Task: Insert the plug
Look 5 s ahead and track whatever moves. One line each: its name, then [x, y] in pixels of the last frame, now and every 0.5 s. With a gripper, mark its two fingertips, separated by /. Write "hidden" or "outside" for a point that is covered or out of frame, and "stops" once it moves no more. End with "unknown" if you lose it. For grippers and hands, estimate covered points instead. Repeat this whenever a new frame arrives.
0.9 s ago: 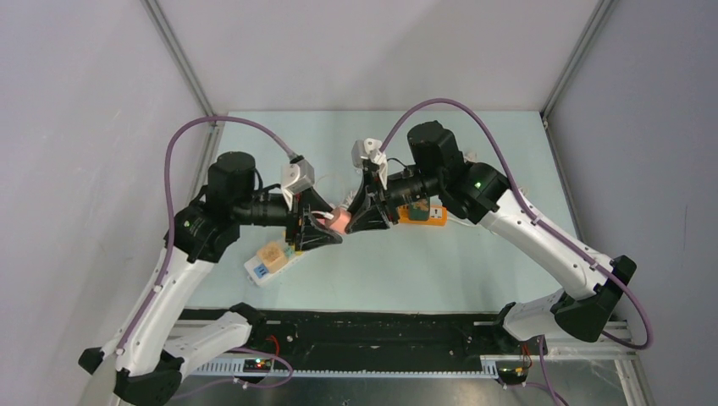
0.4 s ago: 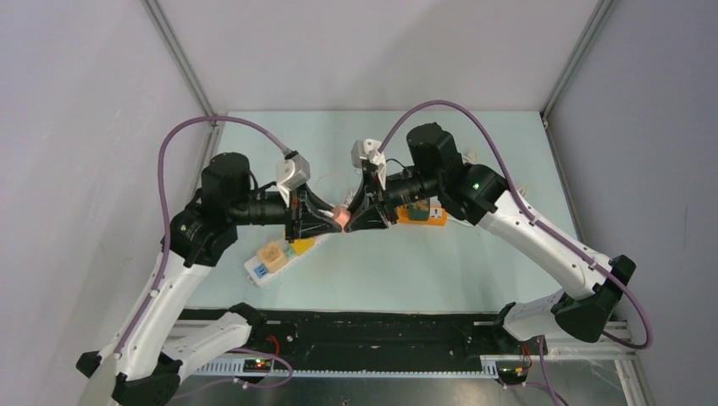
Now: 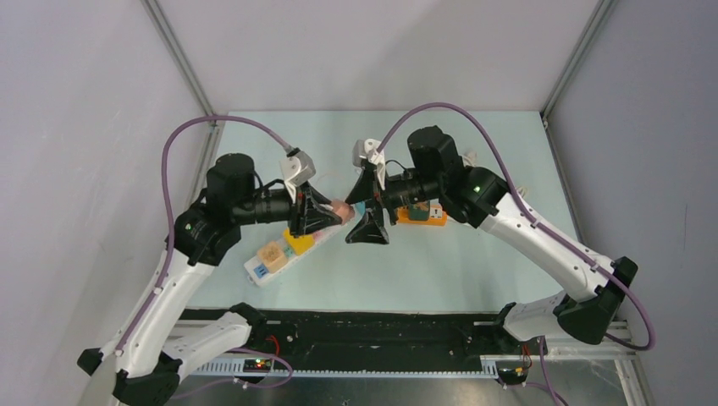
pink plug: [342, 211] [366, 163] [384, 166] [400, 180] [398, 182] [398, 183] hidden hidden hidden hidden hidden
robot's left gripper: [339, 211]/[342, 219] [360, 165]/[365, 171] [378, 148]/[382, 153] [395, 179]/[399, 184] [395, 179]/[399, 184] [396, 181]/[400, 186] stops
robot's right gripper: [346, 238]/[347, 202] [401, 218]/[424, 191] [434, 228]/[460, 209] [438, 238]/[464, 224] [442, 238]/[469, 227] [442, 240]/[470, 229] stops

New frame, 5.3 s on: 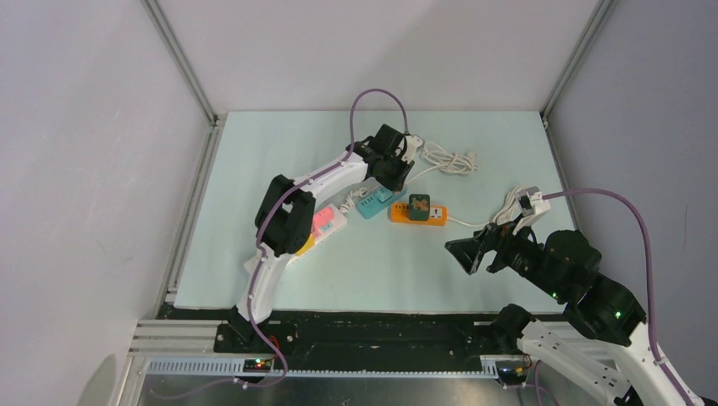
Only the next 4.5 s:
robot's left gripper: [395, 185]/[400, 189] [387, 184]/[401, 195] [391, 174]/[407, 185] [393, 184]/[400, 188] [396, 186]/[402, 190] [396, 186]/[402, 190] [391, 162]/[413, 178] [341, 138]/[373, 153] [237, 184]/[276, 185] [208, 219]/[245, 214]
robot's right gripper: [447, 241]/[473, 232] [446, 240]/[472, 231] [446, 240]/[472, 231] [446, 240]/[472, 231] [446, 240]/[472, 231] [445, 240]/[471, 231] [444, 236]/[470, 231] [450, 236]/[477, 232] [468, 229]/[496, 230] [520, 218]/[549, 228]

